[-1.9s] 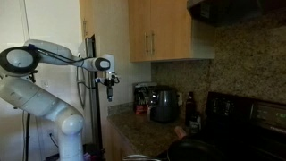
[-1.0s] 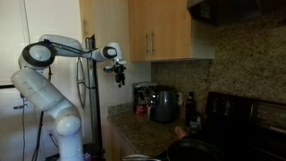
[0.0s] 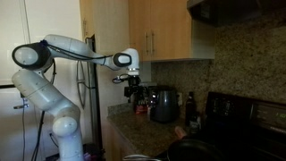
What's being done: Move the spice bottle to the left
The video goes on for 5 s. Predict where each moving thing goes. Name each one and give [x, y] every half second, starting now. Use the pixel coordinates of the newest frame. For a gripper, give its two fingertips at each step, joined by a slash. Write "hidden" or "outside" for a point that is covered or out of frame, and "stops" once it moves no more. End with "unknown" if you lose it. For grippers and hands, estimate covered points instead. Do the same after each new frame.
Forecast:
gripper: [131, 103]/[140, 100] [141, 113]/[152, 110] [147, 116]/[159, 113] [160, 123]/[172, 120] [167, 121]/[180, 119] [176, 119]/[189, 118] [178, 119]/[190, 119] [180, 119]/[192, 119] [187, 119]/[198, 120] [187, 119]/[199, 120] [190, 121]/[198, 122]

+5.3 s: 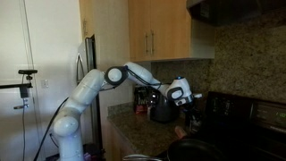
clear spice bottle with dark cap: [194, 126] [194, 126] [195, 126] [196, 126] [196, 126] [196, 126] [197, 126] [197, 125] [200, 121] [196, 118] [191, 116]
gripper: [193, 121]/[198, 122] [193, 121]/[199, 122] [191, 118]/[202, 119] [196, 116]/[206, 120] [196, 115]/[206, 121] [197, 116]/[206, 122] [199, 117]/[206, 121] [199, 116]/[205, 120] [202, 111]/[209, 113] [198, 106]/[208, 107] [188, 105]/[198, 105]

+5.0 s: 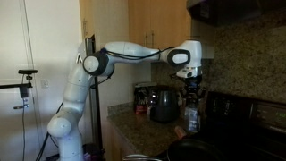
clear spice bottle with dark cap: [191, 116] [182, 117] [173, 116] [163, 113] [152, 110] [142, 106] [138, 105] [130, 103] [121, 100] [114, 99] [120, 105]
gripper: [188, 105]/[198, 105] [178, 106]/[187, 105] [170, 107]/[177, 107] [157, 105]/[163, 104] [153, 106]/[158, 105] [139, 99]/[143, 98] [135, 100]/[138, 99] [124, 95]/[125, 93] [118, 95]/[119, 93] [112, 93]/[113, 92] [116, 96]/[117, 94]

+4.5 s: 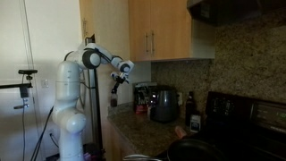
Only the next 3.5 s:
clear spice bottle with dark cap: [114, 98] [120, 105] [122, 109] [119, 109] stops
gripper: [112, 93]/[113, 92] [116, 95]/[117, 93] [121, 103]/[122, 101] [117, 105]/[117, 102] [116, 105]/[116, 102] [117, 107]/[118, 103] [120, 106]/[120, 102] [122, 106]/[121, 102]

